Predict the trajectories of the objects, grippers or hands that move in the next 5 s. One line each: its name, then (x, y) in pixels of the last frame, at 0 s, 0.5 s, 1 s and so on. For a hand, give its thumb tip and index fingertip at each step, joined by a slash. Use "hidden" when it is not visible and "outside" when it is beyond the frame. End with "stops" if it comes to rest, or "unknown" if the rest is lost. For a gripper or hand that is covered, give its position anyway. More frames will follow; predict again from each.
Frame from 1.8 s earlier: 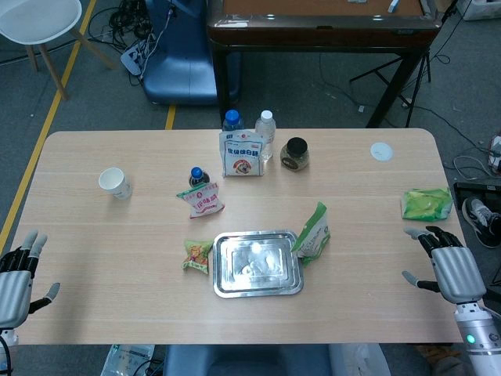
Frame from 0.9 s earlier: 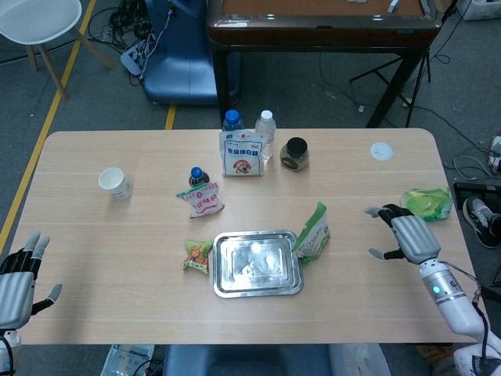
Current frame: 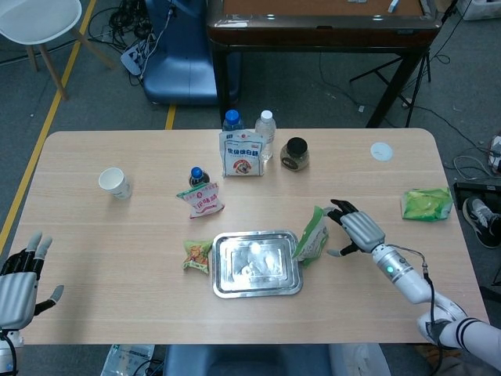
green and white pouch: (312, 239) (317, 243) (317, 243) (316, 243) (314, 239) (309, 238) (294, 245) (282, 251) (278, 253) (281, 251) (284, 249)
right robot hand: (328, 251)/(321, 211) (344, 266)/(339, 228) (349, 260)/(346, 224) (328, 270)/(329, 232) (325, 264)/(325, 234) (321, 260)/(320, 238) (313, 263)/(310, 244) (303, 268)/(297, 246) (300, 268)/(292, 247) (301, 267)/(295, 246) (302, 266)/(299, 246)

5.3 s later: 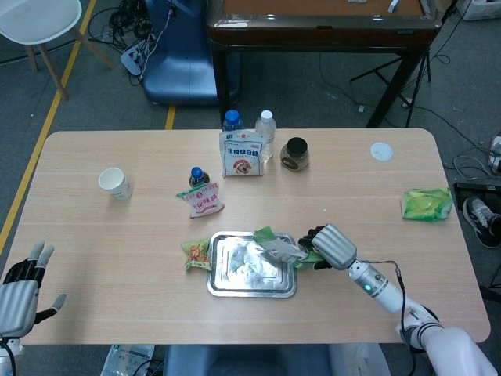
green and white pouch: (283, 249) (282, 253) (286, 255) (292, 258) (299, 262) (312, 264) (323, 266) (327, 266) stops
left robot hand: (64, 295)/(52, 246) (68, 295)/(57, 247) (71, 297)/(60, 249) (75, 298)/(64, 250) (76, 299)/(65, 251) (77, 299)/(67, 251) (79, 299)/(70, 251) (79, 298)/(70, 250) (78, 295)/(69, 247) (77, 290)/(69, 243) (74, 289)/(64, 241)
right robot hand: (301, 266)/(301, 248) (301, 270)/(302, 252) (305, 272)/(305, 255) (310, 277)/(311, 258) (317, 279)/(318, 258) (329, 282)/(329, 255) (341, 283)/(339, 249) (348, 281)/(345, 246) (361, 282)/(358, 251) (379, 281)/(377, 255) (399, 278)/(400, 250)

